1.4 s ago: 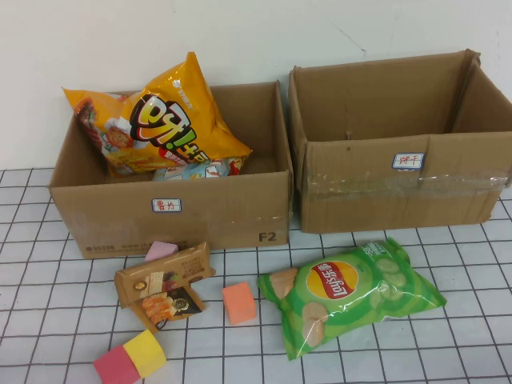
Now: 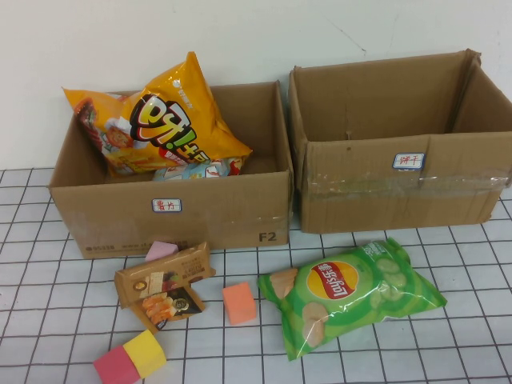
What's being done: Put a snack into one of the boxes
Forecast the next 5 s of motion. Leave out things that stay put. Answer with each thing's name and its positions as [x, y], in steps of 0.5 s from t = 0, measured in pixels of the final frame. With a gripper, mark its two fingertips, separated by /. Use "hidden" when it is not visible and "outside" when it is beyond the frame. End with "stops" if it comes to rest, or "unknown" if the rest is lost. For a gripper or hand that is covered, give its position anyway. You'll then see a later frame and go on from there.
long brown snack packet: [164, 274] [164, 274] [164, 274] [164, 274] [164, 274] [164, 274] [164, 275] [163, 283] [214, 225] [327, 77] [358, 124]
small orange and black snack packet: [167, 306] [167, 306] [167, 306] [167, 306] [167, 306] [167, 306] [167, 306] [172, 312] [175, 315] stops
robot's left gripper: outside outside outside [3, 320]/[3, 320] [120, 258]/[120, 258] [134, 231]/[173, 259] [145, 249]/[179, 274] [154, 280]/[162, 285] [180, 244]/[189, 250] [334, 57]/[345, 60] [344, 83]/[374, 99]
robot's right gripper: outside outside outside outside outside [490, 316]/[490, 316] [488, 316]/[488, 316] [484, 315]/[484, 315] [482, 313]/[482, 313] stops

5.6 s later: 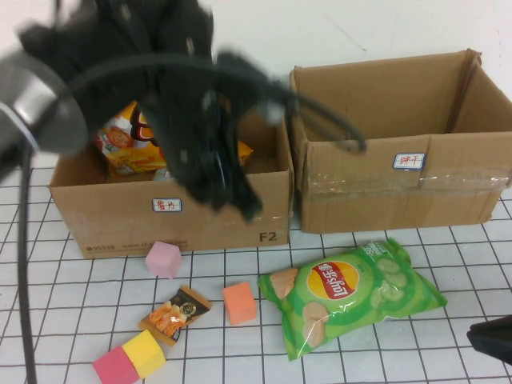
small orange and black snack packet: [175, 315] [175, 315] [174, 318] [173, 321] [210, 266] [278, 162] [347, 58] hidden hidden hidden hidden
green Lay's chip bag: [348, 294] [348, 294] [348, 294] [348, 294] [348, 294] [348, 294] [348, 294] [348, 294] [348, 294] [345, 294] [322, 291]
robot's left gripper: [219, 189]/[220, 190] [175, 291]/[185, 298] [147, 281]/[182, 291] [161, 298]/[192, 310] [165, 314]/[184, 321] [234, 221]/[249, 224] [341, 71]/[363, 75] [310, 100]/[338, 117] [285, 158]/[285, 158] [238, 211]/[238, 211] [180, 223]/[180, 223]
robot's right gripper: [478, 318]/[478, 318] [473, 330]/[473, 330] [472, 329]/[472, 329] [470, 325]/[470, 325] [469, 323]/[469, 323] [467, 317]/[467, 317] [467, 312]/[467, 312] [445, 325]/[445, 325] [433, 266]/[471, 252] [386, 273]/[418, 271] [363, 290]/[373, 290]

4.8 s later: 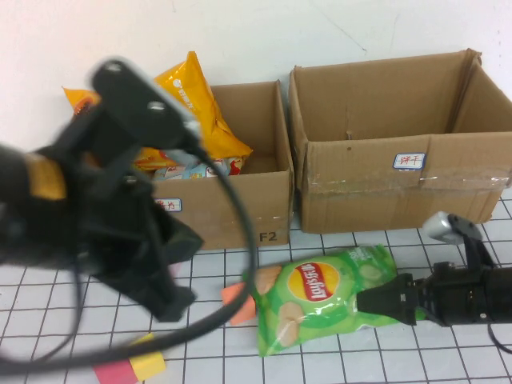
green Lay's chip bag: [330, 297] [310, 283] [291, 208] [236, 102] [202, 103] [203, 133] stops
robot's left gripper: [199, 232]/[199, 232] [150, 215]/[150, 215] [109, 213]/[109, 214] [102, 207]/[102, 207] [94, 224]/[94, 224] [93, 224]/[93, 224] [86, 230]/[86, 230] [82, 238]/[82, 238] [56, 225]/[56, 225] outside [58, 293]/[58, 293]
robot's right gripper: [363, 288]/[387, 289] [357, 287]/[357, 287] [348, 249]/[348, 249] [293, 68]/[293, 68] [250, 101]/[254, 92] [253, 102]/[268, 82] [245, 69]/[248, 63] [235, 109]/[235, 109] [252, 100]/[252, 99] [464, 9]/[464, 8] outside

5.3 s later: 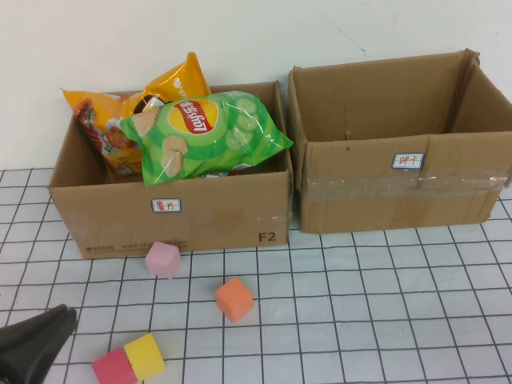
robot's left gripper: [81, 303]/[81, 303] [81, 304]/[81, 304] [87, 331]/[87, 331] [23, 367]/[23, 367] outside outside outside stops

